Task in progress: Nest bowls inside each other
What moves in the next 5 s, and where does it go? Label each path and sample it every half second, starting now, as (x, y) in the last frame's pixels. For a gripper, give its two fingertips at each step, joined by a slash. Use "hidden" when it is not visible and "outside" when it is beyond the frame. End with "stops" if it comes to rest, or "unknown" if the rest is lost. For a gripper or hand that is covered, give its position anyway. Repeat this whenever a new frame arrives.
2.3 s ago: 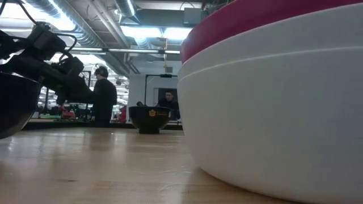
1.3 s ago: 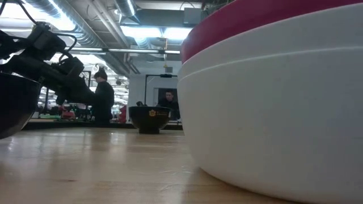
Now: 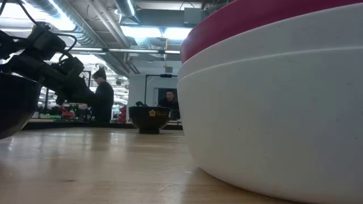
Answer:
grey bowl: hidden hidden hidden hidden hidden hidden (264, 23) (270, 32) (277, 41) (276, 43) (275, 44)
robot's right gripper: (341, 103)/(339, 107) (351, 107)/(350, 108) (351, 106)/(351, 106) (309, 59)/(309, 59) (266, 31)/(266, 32) (252, 13)/(252, 14) (253, 25)/(253, 25) (256, 33)/(256, 34) (262, 70)/(261, 70) (249, 65)/(248, 70) (242, 57)/(241, 71)

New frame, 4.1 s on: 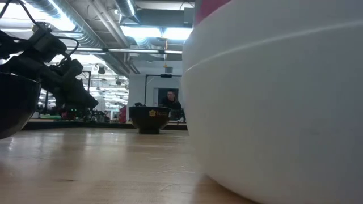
robot's left gripper: (96, 105)/(97, 103) (96, 105)/(97, 103) (96, 105)/(97, 103) (96, 105)/(97, 103) (97, 94)/(96, 90) (104, 64)/(101, 58) (91, 52)/(85, 45) (65, 51)/(59, 41) (40, 60)/(29, 48) (38, 53)/(25, 42) (14, 71)/outside
robot's right gripper: (257, 70)/(257, 71) (248, 64)/(247, 71) (241, 54)/(240, 69) (190, 12)/(190, 24) (182, 27)/(183, 35) (182, 36)/(183, 42) (179, 58)/(180, 63) (173, 57)/(173, 63) (174, 58)/(174, 63) (174, 57)/(174, 63) (172, 55)/(172, 60)

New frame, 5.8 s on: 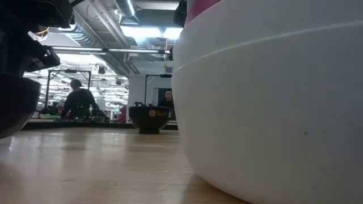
black bowl: (7, 105) (7, 105) (11, 101) (16, 97) (20, 92) (73, 33) (140, 2) (177, 5) (188, 6) hidden hidden
robot's left gripper: (8, 83)/outside outside outside outside (36, 99)/(35, 99) (99, 55)/(99, 54) (153, 11)/(153, 11) (197, 18)/(197, 18) (206, 12)/(206, 12) (212, 25)/(212, 25) (238, 10)/(238, 10)
robot's right gripper: (170, 50)/(169, 56) (170, 50)/(169, 56) (170, 50)/(169, 56) (170, 50)/(169, 56) (171, 50)/(170, 56) (188, 35)/(187, 41) (201, 41)/(200, 47) (217, 56)/(215, 60) (249, 44)/(246, 48) (255, 49)/(253, 52) (254, 49)/(253, 52)

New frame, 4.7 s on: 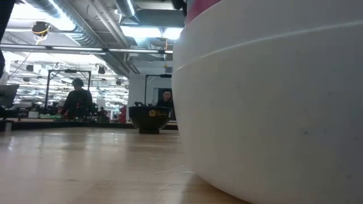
pink bowl: (277, 65) (277, 65) (277, 65) (273, 65) (270, 65) stops
grey bowl: (272, 44) (272, 44) (272, 44) (268, 44) (265, 44) stops
robot's left gripper: (229, 5)/(229, 5) (238, 12)/(238, 12) (236, 7)/(236, 7) (242, 26)/(242, 26) (258, 34)/(259, 29) (275, 25)/(279, 8) outside (212, 24)/(213, 18) (179, 39)/(180, 36) (159, 47)/(160, 44) (137, 74)/(139, 72)

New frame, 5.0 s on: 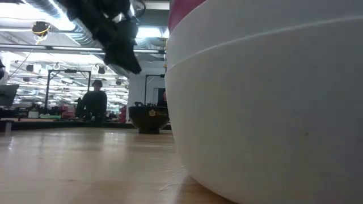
black bowl with gold emblem: (150, 118) (150, 118) (150, 118) (150, 118) (150, 118) (150, 118) (151, 118) (151, 119) (148, 118) (164, 77) (175, 30)
robot's left gripper: (138, 72)/(140, 71) (140, 79)/(142, 77) (143, 76)/(145, 75) (137, 81)/(139, 80) (135, 101)/(138, 100) (148, 95)/(150, 93) (143, 110)/(146, 109) (142, 112)/(144, 111) (143, 112)/(143, 112) (161, 89)/(161, 89) (181, 33)/(181, 33)

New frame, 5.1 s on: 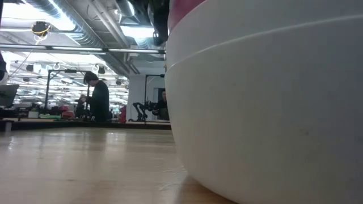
robot's left gripper: (182, 30)/(182, 30) (213, 13)/(213, 13) outside outside (241, 30)/(241, 30) (242, 41)/(245, 37) (257, 28)/(264, 16) outside outside (162, 5)/(165, 4) (129, 28)/(131, 25)
robot's right gripper: (247, 50)/(247, 53) (250, 51)/(249, 54) (254, 58)/(253, 62) (255, 61)/(254, 65) (255, 61)/(255, 65) (256, 61)/(255, 64) (257, 61)/(256, 64) (258, 61)/(257, 64) (261, 51)/(259, 55) stops

